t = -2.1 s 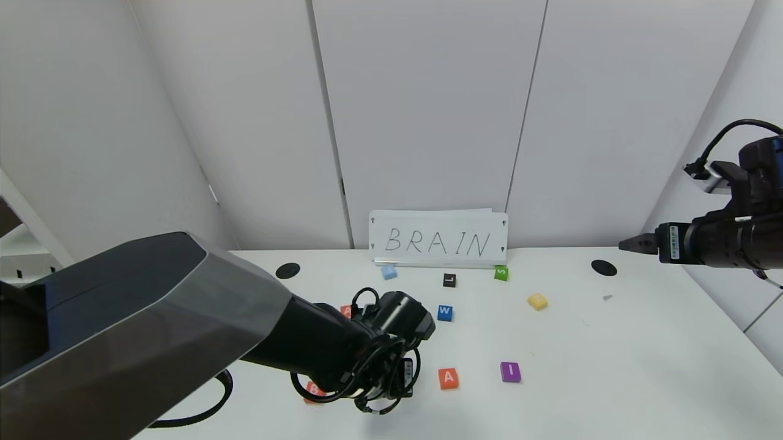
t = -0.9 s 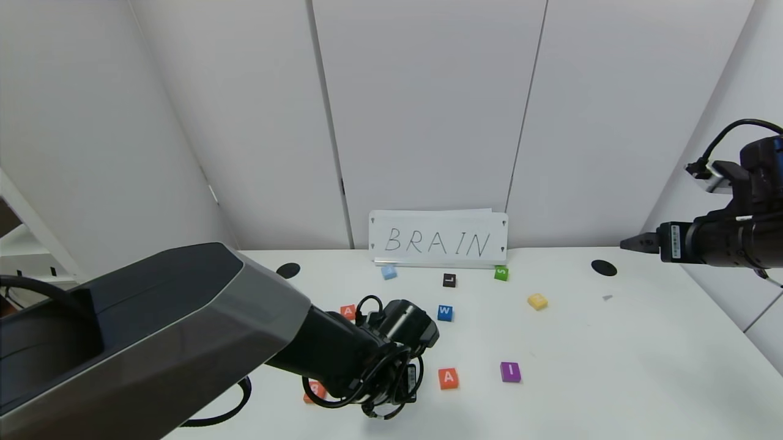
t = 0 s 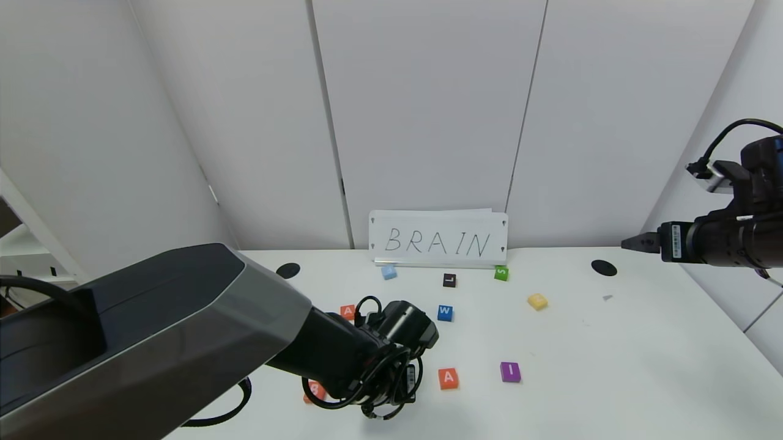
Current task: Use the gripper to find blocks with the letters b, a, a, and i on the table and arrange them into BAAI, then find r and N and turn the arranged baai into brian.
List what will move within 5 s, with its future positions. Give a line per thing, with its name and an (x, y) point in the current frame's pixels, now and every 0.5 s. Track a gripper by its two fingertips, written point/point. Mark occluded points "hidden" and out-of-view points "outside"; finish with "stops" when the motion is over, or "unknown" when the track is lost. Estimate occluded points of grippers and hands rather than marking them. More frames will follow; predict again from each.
robot's left gripper: (367, 389)/(404, 387) (361, 383)/(410, 381) (351, 358)/(406, 354) (325, 329)/(383, 328) (306, 303)/(366, 308) (276, 280)/(337, 289) (271, 277)/(333, 285) (272, 278)/(333, 287) (274, 282)/(334, 292) stops
robot's right gripper: (631, 249)/(693, 254) (631, 248)/(693, 254) (630, 248)/(692, 254) (624, 247)/(687, 254) (617, 248)/(680, 257) (600, 248)/(666, 270) (543, 254)/(597, 286) (517, 268)/(562, 299) (523, 281)/(565, 311) (521, 286)/(562, 316) (530, 291)/(573, 317)

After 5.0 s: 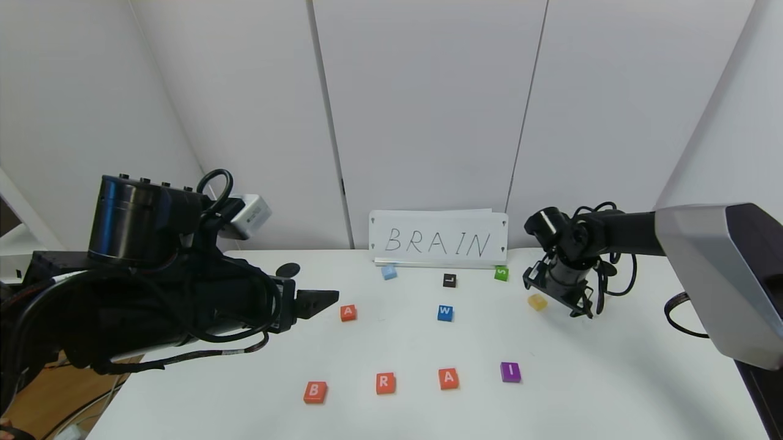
yellow letter N block: (537, 302) (537, 302) (538, 302) (541, 303) (545, 305) (550, 308) (556, 310) (561, 311) (565, 314) (565, 324) (564, 339)
robot's right gripper: (530, 291)/(573, 317) (527, 296)/(570, 321) (527, 300)/(571, 324) (534, 303)/(579, 327) (535, 304)/(580, 328) (543, 311)/(567, 323) (548, 314)/(561, 321) (552, 313)/(566, 320) (562, 318)/(578, 324) (558, 330)/(574, 333) (558, 350)/(575, 351)

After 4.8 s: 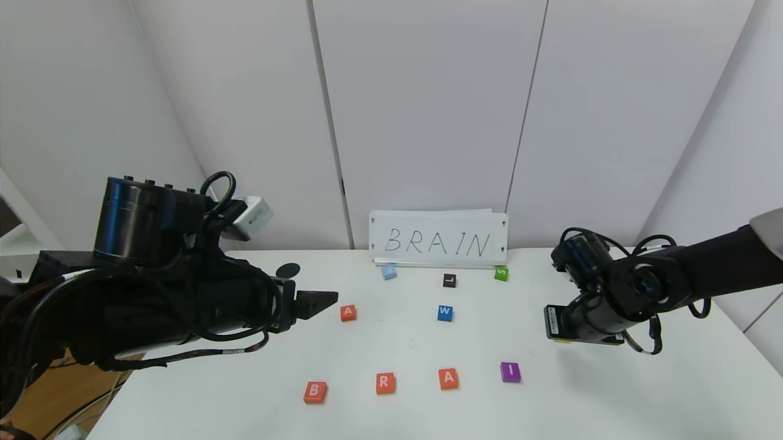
yellow letter N block: (564, 334) (564, 347) (565, 360) (565, 371) (564, 376) stops
robot's left gripper: (276, 285)/(335, 295) (277, 286)/(336, 296) (277, 286)/(336, 297) (278, 286)/(336, 297) (277, 286)/(336, 297) (278, 286)/(336, 297) (277, 286)/(336, 296) (277, 286)/(336, 296) (277, 286)/(335, 296) (273, 279)/(333, 289) (229, 272)/(298, 285)
robot's right gripper: (557, 339)/(573, 341) (560, 365)/(577, 366) (565, 374)/(582, 376) (564, 381)/(581, 382) (562, 384)/(579, 385) (561, 384)/(577, 385) (551, 384)/(587, 386) (545, 382)/(594, 385) (545, 364)/(598, 367) (556, 336)/(616, 341) (597, 305)/(667, 313)

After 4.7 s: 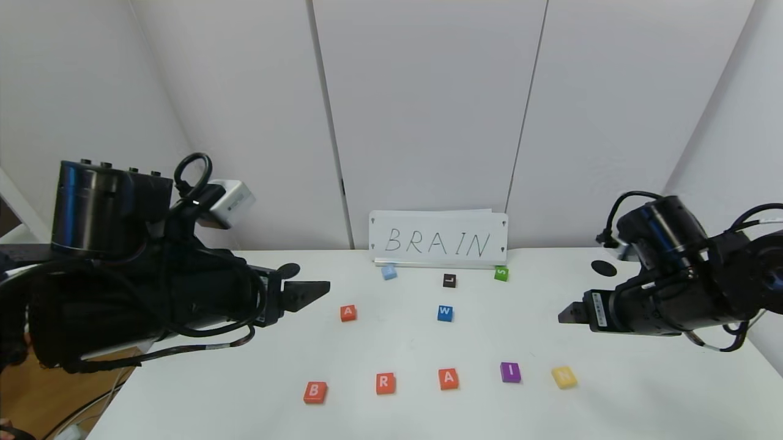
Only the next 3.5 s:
robot's left gripper: (267, 275)/(328, 285) (201, 277)/(276, 291) (48, 304)/(149, 323) outside outside outside outside outside
robot's right gripper: (565, 327)/(627, 332) (622, 300)/(698, 309) (764, 300)/outside outside stops

